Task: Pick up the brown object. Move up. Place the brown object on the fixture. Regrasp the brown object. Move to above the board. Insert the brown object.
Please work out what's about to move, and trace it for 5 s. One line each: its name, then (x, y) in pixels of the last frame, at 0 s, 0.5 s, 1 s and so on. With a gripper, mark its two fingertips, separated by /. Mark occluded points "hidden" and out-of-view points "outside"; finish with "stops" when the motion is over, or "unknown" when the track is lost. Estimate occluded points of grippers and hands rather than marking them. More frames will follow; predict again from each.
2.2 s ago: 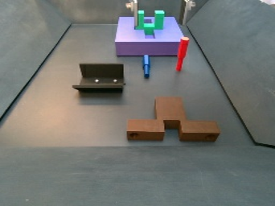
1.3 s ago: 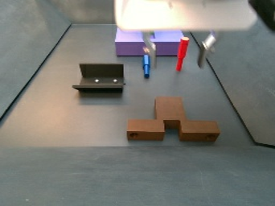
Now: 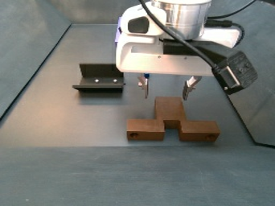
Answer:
brown T-shaped block: (172, 121) (172, 121) (172, 121) (171, 120) (171, 119) (171, 117) (171, 115) (169, 108) (150, 99) (134, 80) (120, 58)
gripper: (145, 95)/(181, 97) (147, 100)/(182, 102) (149, 106)/(183, 108) (158, 107)/(173, 108) (157, 107)/(172, 108) (157, 108)/(172, 108) (158, 100)/(174, 101) (156, 93)/(173, 94) (139, 85)/(156, 86) (125, 54)/(143, 56) (112, 41)/(129, 44)

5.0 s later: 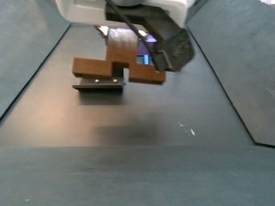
brown T-shaped block: (120, 58) (111, 56) (103, 53) (95, 51) (97, 58) (99, 65) (100, 69) (102, 70) stops
gripper: (112, 41)/(129, 44) (102, 30)/(118, 32) (96, 29)/(111, 31) (90, 33)/(104, 35) (92, 43)/(106, 45) (95, 50)/(108, 52) (96, 53)/(109, 55) (87, 50)/(117, 54) (77, 20)/(111, 27) (62, 11)/(97, 15) (56, 9)/(90, 12)

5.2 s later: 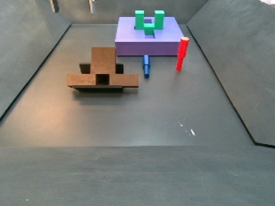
brown T-shaped block: (103, 71) (103, 71) (103, 71) (103, 71) (103, 71) (103, 71) (103, 71) (104, 71) (105, 70) (107, 69) (108, 68)
gripper: (55, 10)/(90, 12) (59, 16)/(94, 16) (71, 25)/(105, 25) (81, 34)/(114, 33) (88, 42)/(120, 43) (87, 48)/(119, 50) (91, 58)/(122, 58) (92, 61)/(122, 61) (92, 63)/(122, 63) (97, 62)/(117, 62) (101, 60)/(115, 60)

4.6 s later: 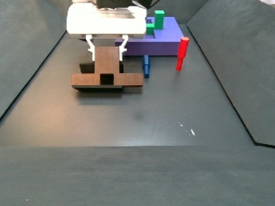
brown T-shaped block: (107, 69) (108, 68) (109, 67) (108, 50) (102, 9) hidden hidden hidden hidden hidden hidden
gripper: (100, 61)/(114, 61) (101, 58)/(115, 59) (102, 58)/(116, 58) (103, 57)/(117, 57) (95, 2)/(112, 3) outside outside outside outside outside outside

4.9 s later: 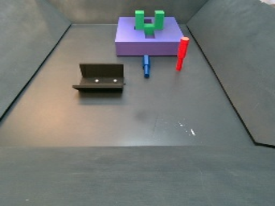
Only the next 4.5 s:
brown T-shaped block: hidden hidden (153, 0) (148, 1) (147, 4) (148, 7) (150, 10) (150, 15) (149, 19) (149, 22)
gripper: outside outside outside outside outside outside outside outside/(149, 3) (146, 6)/(147, 10) (145, 7)/(146, 11)

